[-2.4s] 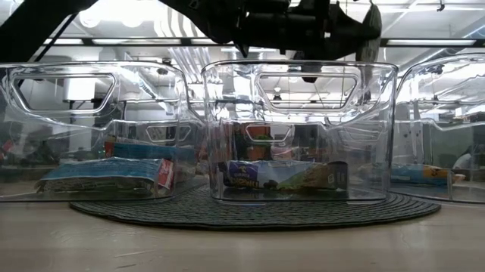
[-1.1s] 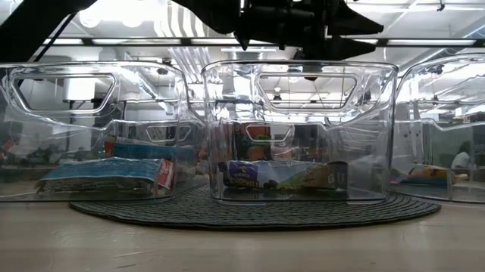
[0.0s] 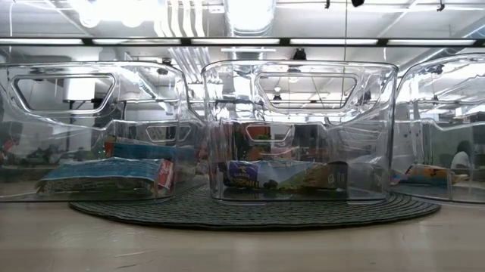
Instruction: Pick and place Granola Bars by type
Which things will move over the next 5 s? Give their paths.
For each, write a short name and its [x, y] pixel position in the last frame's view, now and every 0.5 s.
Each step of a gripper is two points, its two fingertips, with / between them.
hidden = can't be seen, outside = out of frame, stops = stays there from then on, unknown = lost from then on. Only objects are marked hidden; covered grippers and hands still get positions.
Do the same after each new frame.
brown Chewy granola bar: hidden hidden hidden hidden hidden hidden hidden hidden [285, 123] [295, 38] hidden
robot's right gripper: outside [285, 27]/[288, 36] [260, 69]/[270, 79] [271, 125]/[284, 128] [277, 153]/[290, 154] [278, 171]/[292, 172] [278, 176]/[289, 177] [274, 168]/[277, 168] [273, 125]/[275, 126] [277, 43]/[278, 45] outside

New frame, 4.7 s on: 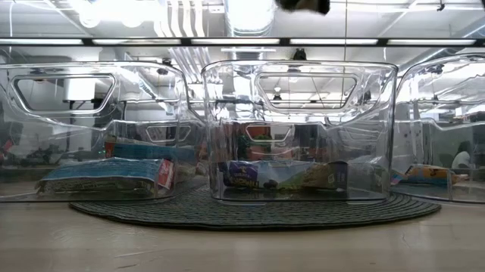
brown Chewy granola bar: [303, 5] hidden hidden hidden [453, 75] [455, 156] [455, 177] stops
robot's right gripper: [287, 11]/[288, 14] outside outside/[363, 4] [408, 64]/[406, 68] [409, 94]/[406, 98] [421, 80]/[413, 92] [391, 66]/[384, 80] [343, 37]/[341, 60] outside/[307, 11] outside outside

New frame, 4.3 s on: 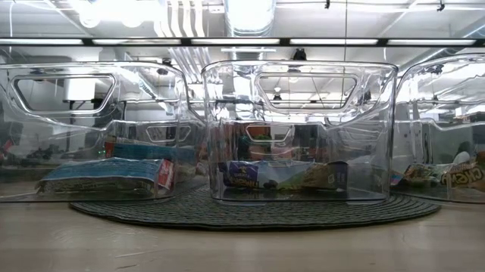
robot's left gripper: outside outside outside [221, 35]/[227, 28] [234, 97]/[241, 95] [234, 144]/[241, 144] [240, 156]/[248, 156] [240, 167]/[249, 167] [241, 174]/[247, 174] [245, 169]/[246, 169] [275, 127]/[276, 126]

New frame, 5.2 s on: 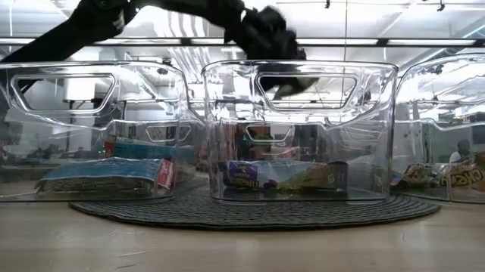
blue granola bar: [293, 86] [309, 54] [325, 21] [344, 11] [366, 34] [380, 55] [383, 64] [395, 76] [409, 109] [422, 142] [430, 162]
robot's left gripper: [297, 92]/[297, 91] [315, 29]/[316, 27] outside [361, 16]/[362, 13] [379, 44]/[381, 41] [383, 54]/[384, 51] [381, 60]/[386, 49] [383, 56]/[388, 43] [378, 60]/[386, 38] [382, 20]/[387, 3] outside

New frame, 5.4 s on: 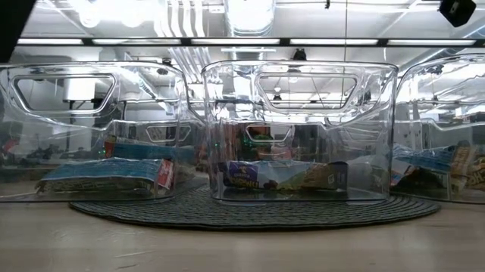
robot's left gripper: outside outside [160, 2]/[160, 2] [141, 6]/[141, 6] stops
robot's right gripper: outside outside outside [333, 2]/[334, 4] [304, 15]/[310, 26] [285, 38]/[288, 47] [275, 60]/[272, 68] [274, 86]/[269, 93] [272, 118]/[264, 122] [274, 138]/[266, 142] [266, 142]/[271, 146]

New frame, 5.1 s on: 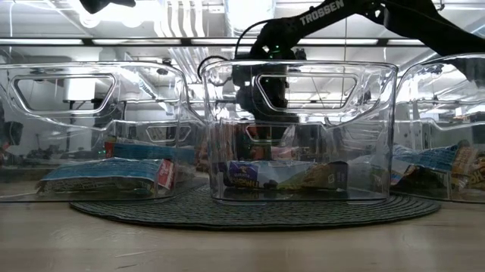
brown and yellow granola bar: hidden hidden hidden hidden hidden hidden [281, 141] [290, 64] [311, 22] [362, 8] [414, 45]
robot's right gripper: [263, 142]/[274, 146] [255, 143]/[276, 145] [249, 159]/[267, 162] [265, 176]/[284, 178] [267, 181]/[282, 183] [269, 179]/[275, 180] [264, 144]/[268, 145] [266, 75]/[270, 78] [294, 30]/[297, 33] [351, 17]/[354, 22] [398, 56]/[401, 59]

